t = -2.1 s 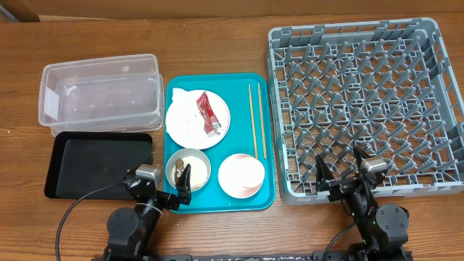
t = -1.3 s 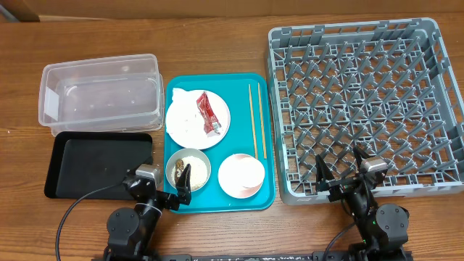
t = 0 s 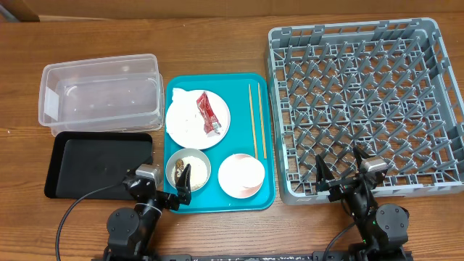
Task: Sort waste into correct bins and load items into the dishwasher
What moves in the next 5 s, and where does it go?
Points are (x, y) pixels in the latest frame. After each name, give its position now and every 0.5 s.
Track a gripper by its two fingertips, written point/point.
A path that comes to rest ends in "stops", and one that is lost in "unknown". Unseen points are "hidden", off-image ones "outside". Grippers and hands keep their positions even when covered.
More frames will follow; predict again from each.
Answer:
white cup: (248, 173) (248, 173) (248, 173) (248, 173) (248, 173) (248, 173) (248, 173) (248, 173) (248, 173) (245, 166) (227, 135)
robot's left gripper: (152, 158)/(188, 165) (152, 158)/(188, 165) (152, 158)/(188, 165) (152, 158)/(188, 165) (152, 158)/(188, 165) (155, 159)/(190, 166) (151, 150)/(189, 168) (170, 138)/(205, 141) (215, 171)/(252, 178) (238, 171)/(239, 171) (203, 129)/(203, 129)
robot's right gripper: (318, 155)/(353, 147) (318, 155)/(353, 147) (318, 155)/(353, 147) (318, 155)/(353, 147) (318, 155)/(353, 147) (310, 161)/(343, 148) (313, 163)/(346, 145) (309, 115)/(343, 113) (300, 113)/(332, 112) (300, 114)/(332, 114) (300, 117)/(332, 117)

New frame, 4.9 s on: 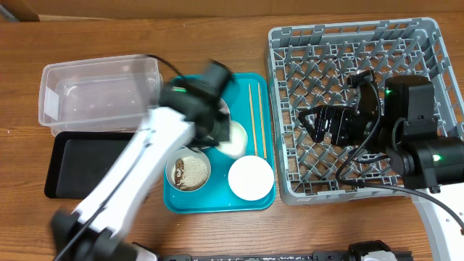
white cup: (231, 139) (212, 117) (226, 120) (227, 121) (235, 128) (234, 134) (287, 134) (336, 147) (330, 171) (328, 178) (328, 178)
robot's left gripper: (215, 141)/(215, 141) (195, 121)/(195, 121) (213, 122)/(213, 122) (215, 126)/(215, 126) (222, 129)/(222, 129) (223, 129)/(224, 128) (194, 135)/(216, 129) (185, 132)/(211, 127) (184, 133)/(211, 127) (191, 139)/(221, 138) (201, 171)/(227, 172)
robot's right gripper: (300, 116)/(332, 116) (292, 121)/(316, 118) (251, 155)/(255, 122) (239, 142)/(246, 116) (242, 144)/(244, 117) (245, 143)/(242, 124) (273, 128)/(287, 119) (336, 154)/(361, 160) (321, 167)/(353, 172) (303, 114)/(342, 122) (298, 106)/(333, 112)

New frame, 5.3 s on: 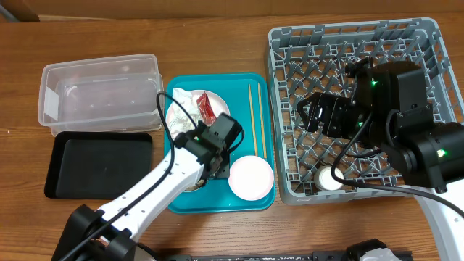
grey bowl: (188, 170) (186, 173) (186, 174) (166, 166) (147, 158) (133, 153) (134, 150) (144, 153) (165, 167) (188, 180) (194, 183)
white rice: (191, 173) (189, 176) (188, 177) (165, 178) (141, 179) (124, 179) (120, 177) (118, 175) (116, 172) stops
brown food scrap: hidden hidden (178, 178) hidden hidden hidden (129, 173) stops
robot's left gripper: (200, 168)/(219, 168) (206, 173)/(214, 173) (208, 175)/(208, 175) (161, 146)/(161, 146) (148, 142)/(148, 142) (124, 141)/(124, 141) (125, 139)/(125, 139) (141, 139)/(141, 139) (186, 167)/(187, 167) (208, 178)/(210, 177) (189, 137)/(224, 132)

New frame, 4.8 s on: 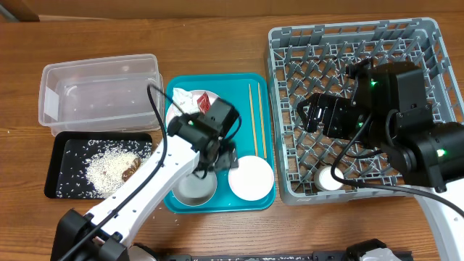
red wrapper: (208, 113) (208, 113) (185, 98) (161, 83) (141, 74) (134, 87) (133, 89) hidden (136, 86) stops
crumpled white napkin: (183, 111) hidden hidden hidden (183, 111) (183, 111) (183, 111) (164, 98) (135, 100) (129, 102) (129, 102)
robot's left gripper: (192, 167)/(227, 161) (186, 127)/(210, 123) (199, 119)/(215, 116) (199, 105)/(199, 105) (128, 92)/(140, 86) (172, 101)/(198, 98) (186, 122)/(191, 121) (170, 90)/(170, 90) (125, 102)/(145, 93) (122, 119)/(147, 111) (123, 148)/(173, 145)
robot's right gripper: (298, 108)/(336, 114) (298, 107)/(336, 114) (293, 109)/(329, 117) (292, 113)/(327, 121) stops

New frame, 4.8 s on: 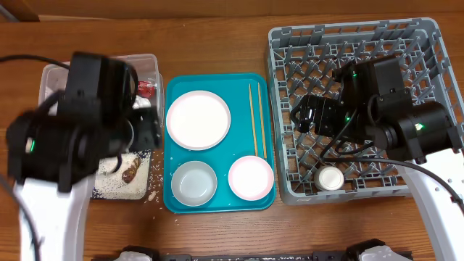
grey bowl: (194, 183) (194, 183) (194, 183) (194, 183) (194, 183) (194, 183) (194, 183) (194, 183) (194, 183) (187, 178) (204, 161)
robot's left gripper: (125, 135)/(160, 128) (126, 156)/(176, 155) (78, 136)/(134, 130) (103, 146)/(156, 154) (127, 146)/(170, 153) (139, 151)/(178, 157) stops
robot's right gripper: (292, 115)/(328, 123) (292, 115)/(328, 123) (292, 115)/(328, 123) (292, 115)/(328, 123) (292, 115)/(328, 123) (292, 115)/(328, 123) (290, 107)/(324, 116) (217, 167)/(240, 164) (202, 168)/(218, 164) (209, 176)/(210, 176) (230, 155)/(230, 155)

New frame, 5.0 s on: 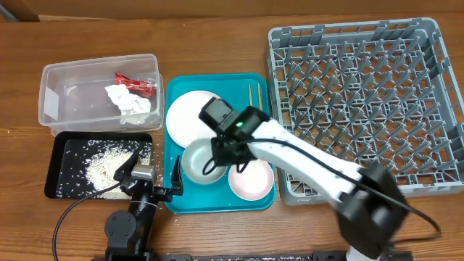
grey bowl: (204, 161) (284, 73) (343, 73) (365, 83) (357, 86) (361, 83) (359, 83) (356, 84) (361, 81) (361, 77) (361, 76)
robot's right gripper: (230, 155)/(230, 155) (316, 83)/(316, 83) (379, 72)/(379, 72) (373, 94)/(373, 94) (367, 90)/(367, 90) (372, 86)/(373, 86) (365, 96)/(366, 96) (370, 84)/(370, 84) (370, 92)/(370, 92) (370, 92)/(370, 92) (370, 84)/(370, 84)

